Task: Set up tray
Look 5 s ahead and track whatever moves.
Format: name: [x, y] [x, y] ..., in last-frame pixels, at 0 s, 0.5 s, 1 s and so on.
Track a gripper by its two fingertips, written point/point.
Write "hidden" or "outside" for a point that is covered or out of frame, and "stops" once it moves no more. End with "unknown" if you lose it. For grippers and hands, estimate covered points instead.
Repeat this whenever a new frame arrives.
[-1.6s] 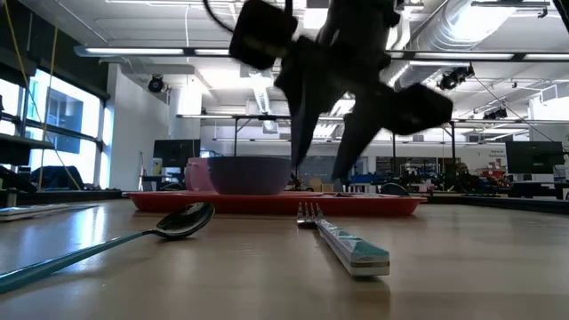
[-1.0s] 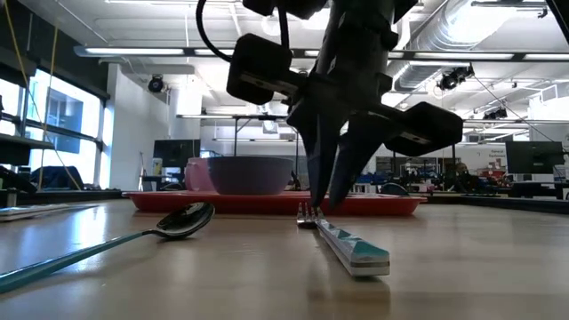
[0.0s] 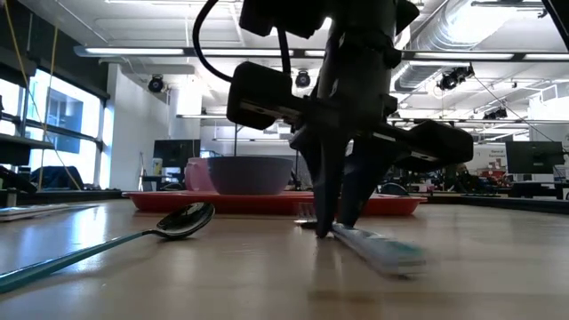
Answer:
fork with teal patterned handle: [356, 240] [352, 181] [349, 139] [346, 170] [344, 187] [341, 192] stops
robot's right gripper: [335, 239]/[344, 241] [351, 185]/[353, 186] [341, 135]/[342, 135] [344, 161]/[345, 161] [346, 189]/[347, 189] [339, 189]/[341, 190] [339, 197]/[341, 197] [339, 197]/[341, 197] [336, 196]/[342, 198] [333, 194]/[343, 198] [342, 159]/[350, 162]

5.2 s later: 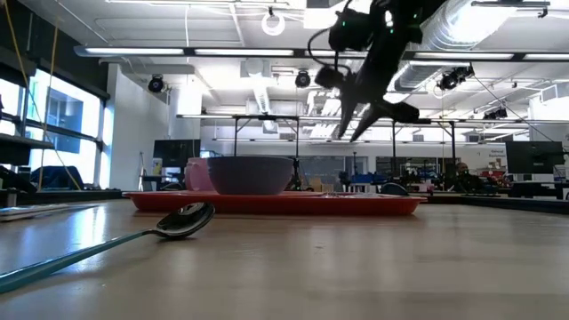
table knife with pale handle: [37, 211] [37, 211] [37, 211] [37, 211] [37, 211] [37, 211] [37, 211] [27, 211] [26, 206] [89, 151] [135, 111]
robot's left gripper: outside outside outside [117, 62]/[137, 60] [62, 152]/[89, 153] [18, 202]/[54, 202] [1, 215]/[38, 216] [12, 216]/[27, 216] [33, 206]/[48, 206] [72, 171]/[87, 170] [195, 64]/[205, 58]
robot's right gripper: [341, 140]/[350, 144] [331, 119]/[342, 125] [323, 97]/[332, 104] [361, 33]/[366, 39] [367, 29]/[371, 36] [368, 39]/[372, 46] [368, 36]/[372, 44] [368, 36]/[372, 44] [368, 37]/[372, 45] [369, 38]/[373, 46] outside

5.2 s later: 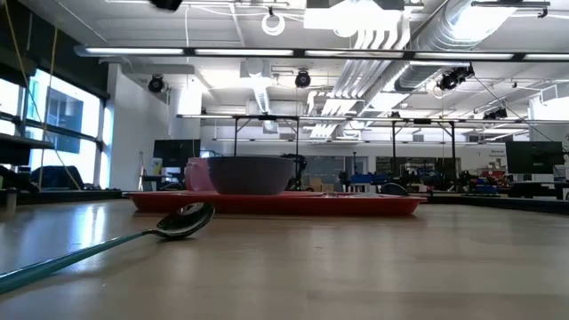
table knife with pale handle: hidden hidden hidden hidden hidden hidden hidden hidden [334, 93] [357, 159] [364, 192]
robot's left gripper: [241, 3]/outside outside outside outside outside outside outside outside outside outside outside
robot's right gripper: outside outside outside outside outside outside outside outside [346, 114]/[347, 115] [352, 174]/[353, 175] [357, 199]/[359, 200]

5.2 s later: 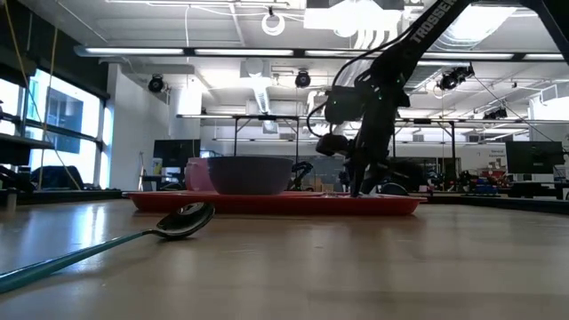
robot's left gripper: outside outside outside outside outside outside outside outside outside outside [197, 2]/outside
robot's right gripper: [355, 204]/[357, 205] [353, 204]/[359, 206] [352, 204]/[359, 206] [357, 200]/[360, 200] [356, 198]/[358, 198] [359, 199]/[362, 199] [358, 198]/[362, 199] [355, 197]/[362, 199] [354, 183]/[366, 187] [356, 135]/[366, 141] [355, 96]/[362, 104]

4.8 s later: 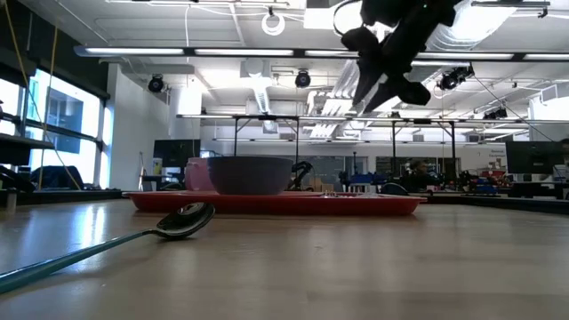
robot's left gripper: [198, 3]/outside [184, 13]/outside [169, 22]/outside [151, 32]/[201, 0] [149, 44]/[207, 12] [144, 47]/[202, 17] [145, 46]/[204, 17] [120, 88]/[189, 65] [110, 154]/[188, 135] [113, 209]/[193, 194] [98, 234]/[149, 231]
robot's right gripper: [354, 107]/[363, 114] [356, 85]/[363, 93] [364, 65]/[369, 77] [374, 43]/[378, 56] [383, 34]/[386, 48] [385, 34]/[388, 47] [397, 39]/[400, 52] [404, 31]/[406, 46] [415, 31]/[417, 45] [416, 26]/[421, 41] [418, 1]/[424, 18]

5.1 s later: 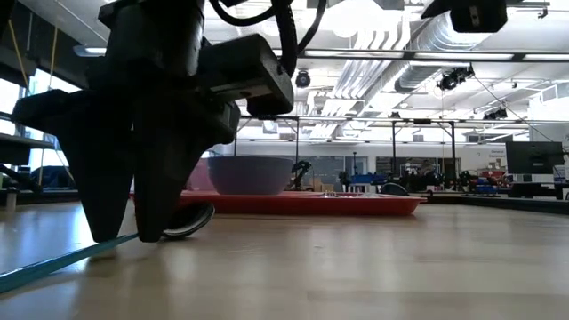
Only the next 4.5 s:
spoon with teal handle: [110, 244] [125, 246] [140, 248] [197, 242] [317, 223] [341, 220] stops
robot's left gripper: [99, 234]/[150, 232] [119, 236]/[178, 231] [148, 235]/[163, 234] [224, 226]/[237, 224] [311, 206]/[325, 200] [344, 143]/[360, 133] outside outside stops
robot's right gripper: outside/[423, 18] [429, 2]/[430, 20] [436, 6]/[436, 24] [466, 1]/[463, 21] outside/[507, 16] [476, 16]/[475, 31] [374, 55]/[384, 70] [318, 160]/[333, 162] [317, 196]/[338, 196] [316, 202]/[335, 202]

